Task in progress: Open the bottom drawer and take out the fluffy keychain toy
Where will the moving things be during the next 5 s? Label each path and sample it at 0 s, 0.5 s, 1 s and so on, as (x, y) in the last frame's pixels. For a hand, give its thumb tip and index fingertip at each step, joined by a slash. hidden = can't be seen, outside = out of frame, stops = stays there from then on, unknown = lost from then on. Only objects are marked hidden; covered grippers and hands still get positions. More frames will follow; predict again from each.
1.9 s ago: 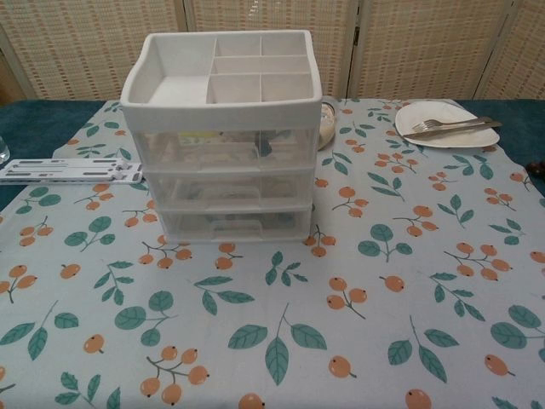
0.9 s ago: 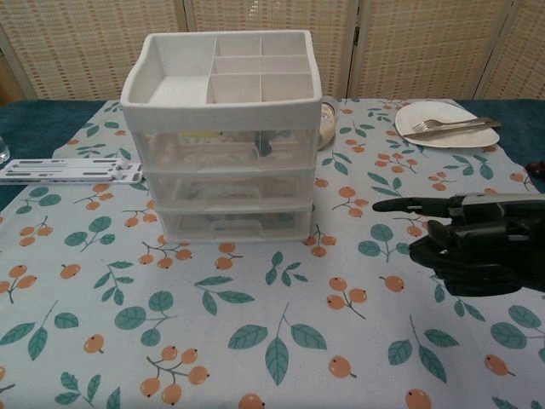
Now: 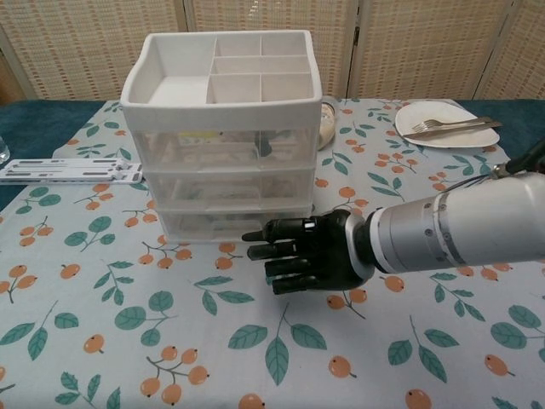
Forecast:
clear plastic bottom drawer: (236, 218) (236, 218) (236, 218) (235, 218) (233, 221) (231, 224) (230, 227) (230, 228) stops
black five-fingered robot hand: (244, 238)/(267, 232) (227, 237)/(242, 230) (216, 236)/(229, 229) (211, 235)/(224, 229) (208, 242)/(221, 236) (205, 249)/(217, 245) (198, 254)/(213, 254) (202, 233)/(228, 246) (245, 219)/(276, 237) (263, 218)/(292, 235) (263, 227)/(292, 243)

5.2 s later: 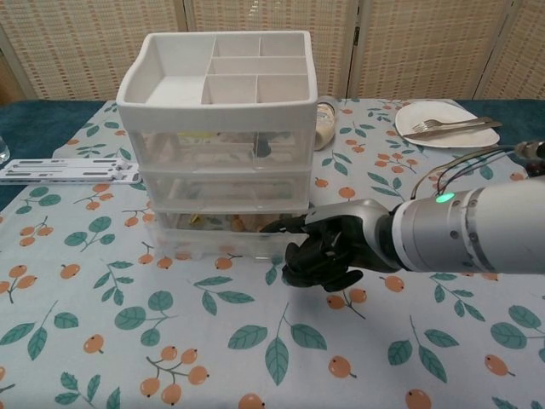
clear plastic bottom drawer: (228, 233) (221, 250) (217, 263) stops
fluffy pink keychain toy: (253, 220) (250, 235) (247, 251) (247, 254) (247, 254) (247, 254) (247, 254) (247, 254) (246, 254) (245, 257) (244, 259)
gold binder clip: (197, 219) (190, 234) (184, 251) stops
black five-fingered robot hand: (261, 231)/(290, 247) (251, 261)/(288, 276) (247, 286)/(292, 302) (244, 283)/(295, 301) (243, 203)/(281, 255) (236, 181)/(274, 245) (231, 209)/(268, 260) (234, 225)/(261, 250) (235, 228)/(255, 247) (221, 236)/(243, 255) (212, 235)/(236, 256)

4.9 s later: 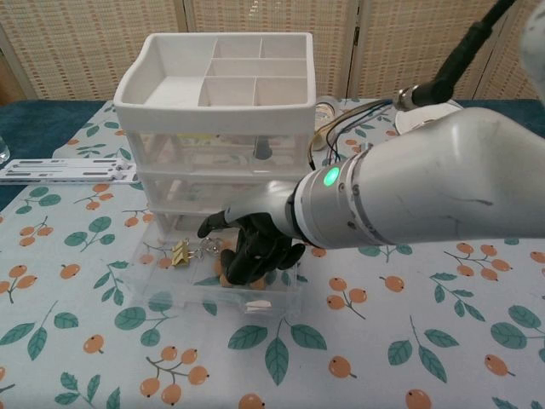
fluffy pink keychain toy: (244, 259) (244, 260) (232, 265) (232, 265) (232, 265) (232, 265) (232, 268) (233, 268) (231, 253) (252, 247) (320, 244)
black five-fingered robot hand: (201, 234)/(226, 254) (254, 237)/(277, 264) (221, 236)/(244, 260) (223, 226)/(246, 282) (223, 235)/(243, 283) (226, 236)/(245, 279) (225, 247)/(242, 282) (228, 250)/(239, 279) (225, 230)/(237, 260) (245, 221)/(259, 252) (311, 218)/(330, 251)

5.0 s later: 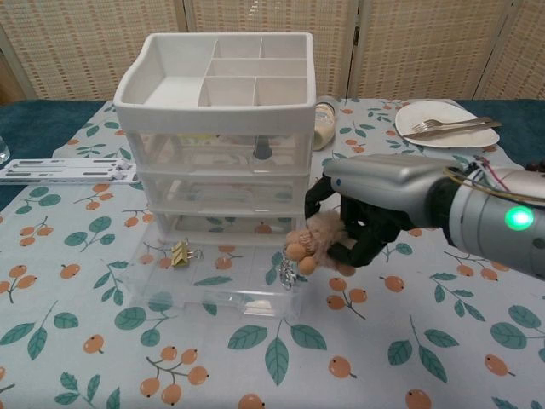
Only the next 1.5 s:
fluffy pink keychain toy: (320, 244) (390, 218) (380, 238) (380, 238)
black five-fingered robot hand: (311, 218)/(330, 251) (384, 196)/(400, 223) (372, 165)/(403, 215) (438, 118)/(474, 170)

